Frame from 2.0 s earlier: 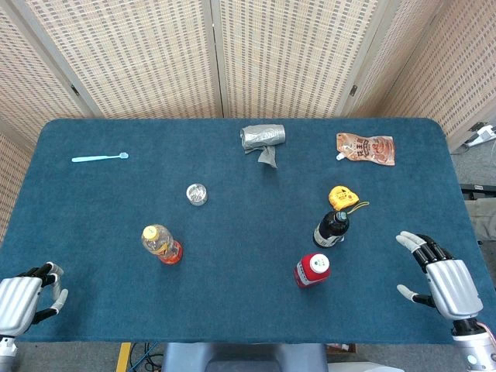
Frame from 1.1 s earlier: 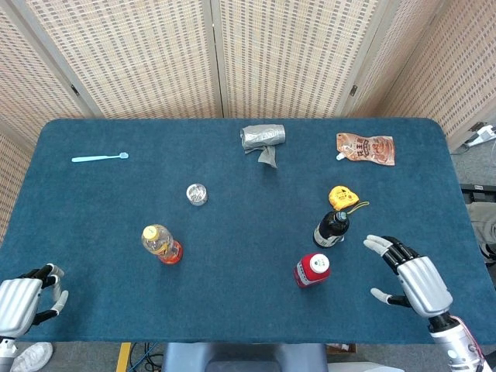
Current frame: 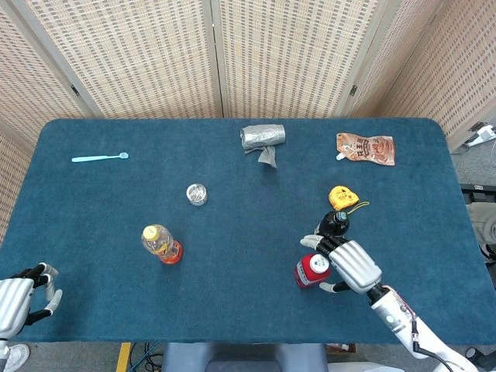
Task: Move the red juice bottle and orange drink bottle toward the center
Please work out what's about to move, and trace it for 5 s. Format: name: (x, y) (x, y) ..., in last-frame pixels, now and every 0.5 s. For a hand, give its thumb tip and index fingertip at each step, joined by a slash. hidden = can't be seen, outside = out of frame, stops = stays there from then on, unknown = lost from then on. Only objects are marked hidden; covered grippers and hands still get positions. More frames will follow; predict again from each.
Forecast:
red juice bottle: (312, 270) (312, 270) (297, 258) (285, 235) (275, 226) stops
left robot hand: (60, 291)/(56, 274) (58, 291)/(54, 274) (57, 291)/(53, 274) (54, 290)/(51, 272) (51, 289)/(47, 271) (50, 289)/(46, 271) (50, 290)/(46, 272) (52, 290)/(48, 273) (63, 290)/(60, 272) (81, 286)/(80, 265) (106, 281)/(99, 236)
right robot hand: (320, 284)/(301, 242) (314, 282)/(300, 245) (300, 273)/(288, 239) (286, 247)/(274, 215) (275, 237)/(265, 205) (273, 238)/(262, 204) (275, 239)/(259, 192) (285, 239)/(266, 186) (322, 250)/(304, 198) (378, 267)/(375, 219) (394, 273)/(389, 242)

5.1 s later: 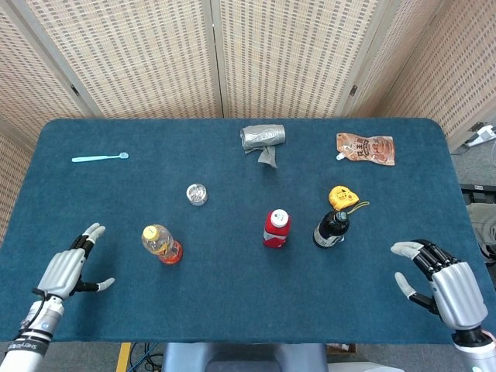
orange drink bottle with yellow cap: (162, 244) (162, 244) (162, 244) (162, 244) (164, 244) (174, 236) (197, 232) (206, 230) (215, 231) (220, 230) (220, 229)
left robot hand: (113, 280)/(104, 228) (145, 265)/(138, 215) (158, 262)/(150, 213) (168, 259)/(163, 220) (176, 254)/(168, 227) (186, 247)/(177, 219) (207, 245)/(199, 212) (216, 243)/(209, 209) (225, 244)/(218, 210) (229, 244)/(223, 209) (227, 242)/(222, 202)
right robot hand: (397, 274)/(392, 249) (401, 275)/(397, 250) (401, 274)/(396, 250) (401, 274)/(396, 249) (402, 274)/(397, 249) (402, 274)/(398, 249) (402, 274)/(397, 249) (405, 274)/(401, 248) (407, 274)/(403, 248) stops

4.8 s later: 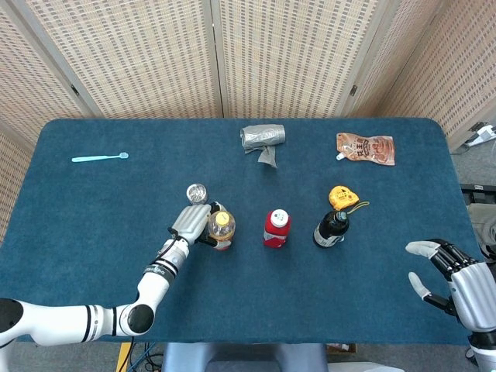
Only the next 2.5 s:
left robot hand: (230, 243)/(225, 208) (222, 241)/(219, 191) (196, 255)/(195, 203) (165, 264)/(164, 211) (117, 277)/(107, 223) (86, 295)/(82, 250)
right robot hand: (411, 274)/(407, 248) (408, 274)/(405, 248) (410, 269)/(407, 245) (415, 263)/(412, 239) (428, 257)/(425, 232) (433, 257)/(432, 232)

